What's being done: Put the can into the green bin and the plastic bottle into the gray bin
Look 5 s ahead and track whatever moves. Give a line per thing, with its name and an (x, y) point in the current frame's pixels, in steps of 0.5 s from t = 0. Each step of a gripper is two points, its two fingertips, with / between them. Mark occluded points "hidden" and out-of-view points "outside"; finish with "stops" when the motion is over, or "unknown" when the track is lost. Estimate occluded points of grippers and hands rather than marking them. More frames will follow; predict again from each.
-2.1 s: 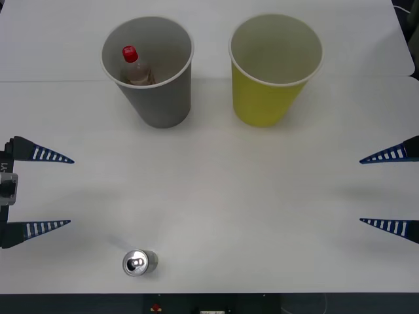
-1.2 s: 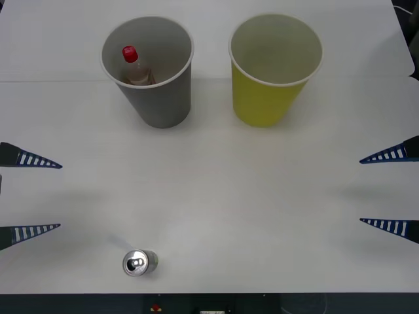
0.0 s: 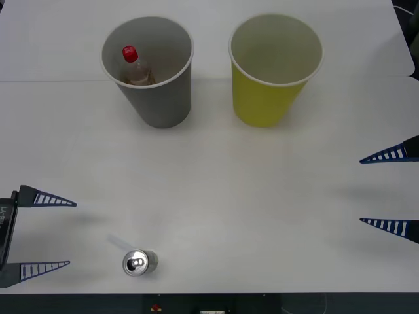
black and silver can: (140, 262) (140, 262) (140, 262) (140, 262) (140, 262) (141, 261) (145, 255) (152, 246) (161, 229) (171, 212) (178, 180)
robot's left gripper: (70, 259)/(76, 206) (80, 273)/(87, 220) (108, 283)/(112, 232) (135, 286)/(137, 236) (157, 281)/(155, 233) (159, 270)/(158, 246) (159, 259)/(159, 255) (169, 249)/(168, 245) (170, 230)/(170, 227) (189, 211)/(188, 209) (193, 182)/(191, 180)

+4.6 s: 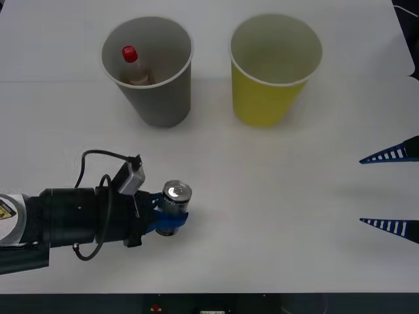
black and silver can: (173, 208) (179, 173) (185, 138) (215, 96) (245, 55) (273, 16) (277, 22) (270, 81) hidden hidden hidden
robot's left gripper: (190, 207)/(189, 205) (195, 177)/(193, 174) (203, 138)/(201, 135) (242, 80)/(240, 78) (277, 22)/(274, 21) (285, 23)/(283, 21) (290, 28)/(281, 24) (304, 40)/(267, 13) (249, 70)/(222, 32) (185, 133)/(168, 85) (147, 172)/(140, 119)

